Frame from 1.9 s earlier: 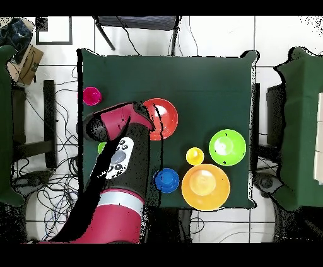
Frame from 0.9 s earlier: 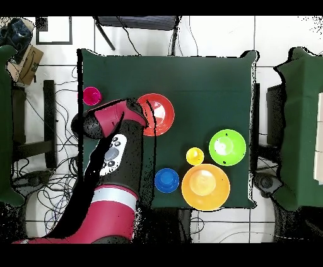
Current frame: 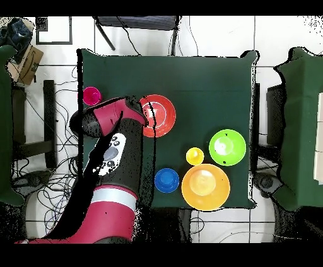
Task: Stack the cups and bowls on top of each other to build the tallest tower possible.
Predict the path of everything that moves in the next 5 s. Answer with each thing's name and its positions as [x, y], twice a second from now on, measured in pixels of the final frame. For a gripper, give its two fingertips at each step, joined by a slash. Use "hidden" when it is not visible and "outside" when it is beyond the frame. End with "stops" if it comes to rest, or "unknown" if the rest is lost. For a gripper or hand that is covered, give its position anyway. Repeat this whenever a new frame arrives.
large red bowl: [154, 116] [154, 116] [154, 118] [153, 117] [153, 116] [151, 116] [150, 113] [149, 111] stops
gripper: [135, 109]/[135, 109] [135, 109]/[135, 109] [135, 110]/[135, 110] [135, 108]/[135, 108] [134, 108]/[134, 108] [133, 107]/[133, 107] [131, 103]/[131, 103] [126, 102]/[135, 104] [126, 101]/[135, 103] [126, 109]/[135, 111] [125, 126]/[134, 128]

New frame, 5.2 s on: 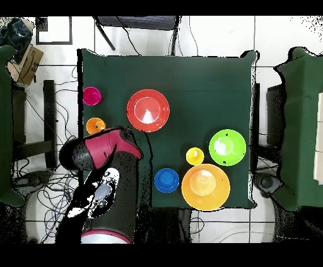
gripper: [123, 130]/[132, 132] [117, 139]/[127, 141] [117, 138]/[127, 140] [117, 131]/[127, 134] [116, 121]/[126, 124] [117, 113]/[126, 115] [119, 109]/[129, 111] [120, 107]/[130, 110] [123, 106]/[132, 110] [123, 108]/[133, 112] [124, 110]/[133, 113]

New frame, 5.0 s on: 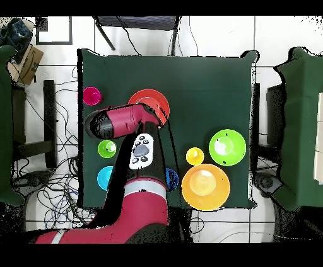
large red bowl: [148, 111] [148, 111] [147, 110] [147, 110] [147, 111] [147, 111] [148, 111] [151, 111] [152, 112] [153, 114] [157, 121]
gripper: [124, 110]/[133, 113] [123, 109]/[133, 111] [130, 106]/[130, 106] [129, 106]/[129, 106] [129, 107]/[129, 107] [129, 109]/[129, 109] [130, 107]/[130, 107] [133, 105]/[133, 105] [134, 108]/[134, 108] [135, 112]/[135, 112] [139, 119]/[139, 119]

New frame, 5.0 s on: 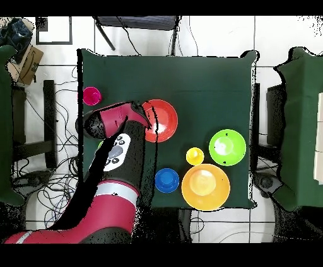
large red bowl: [156, 120] [158, 126] [158, 130] [159, 127] [160, 122] [161, 120] [161, 120] [162, 120] [162, 120] [162, 118] [162, 116]
gripper: [139, 119]/[139, 119] [140, 122]/[140, 122] [141, 124]/[141, 124] [142, 120]/[142, 120] [143, 114]/[143, 114] [142, 113]/[142, 113] [143, 112]/[143, 112] [144, 113]/[144, 113] [145, 113]/[145, 113] [144, 111]/[144, 111] [145, 108]/[145, 108]

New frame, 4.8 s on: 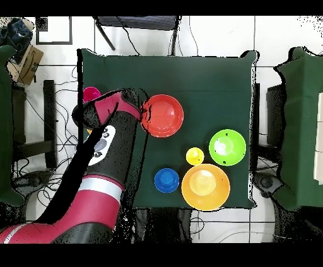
gripper: [145, 109]/[145, 109] [146, 108]/[146, 108] [142, 107]/[150, 109] [142, 106]/[150, 109] [143, 104]/[151, 107] [142, 103]/[151, 107] [138, 103]/[148, 107] [136, 104]/[146, 108] [135, 104]/[144, 108] [137, 104]/[147, 108] [138, 104]/[147, 109]

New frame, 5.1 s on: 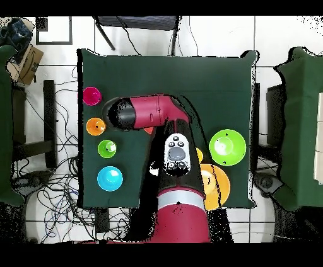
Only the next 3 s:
gripper: [137, 105]/[147, 110] [135, 110]/[144, 115] [134, 114]/[144, 118] [133, 118]/[143, 122] [134, 122]/[144, 126] stops

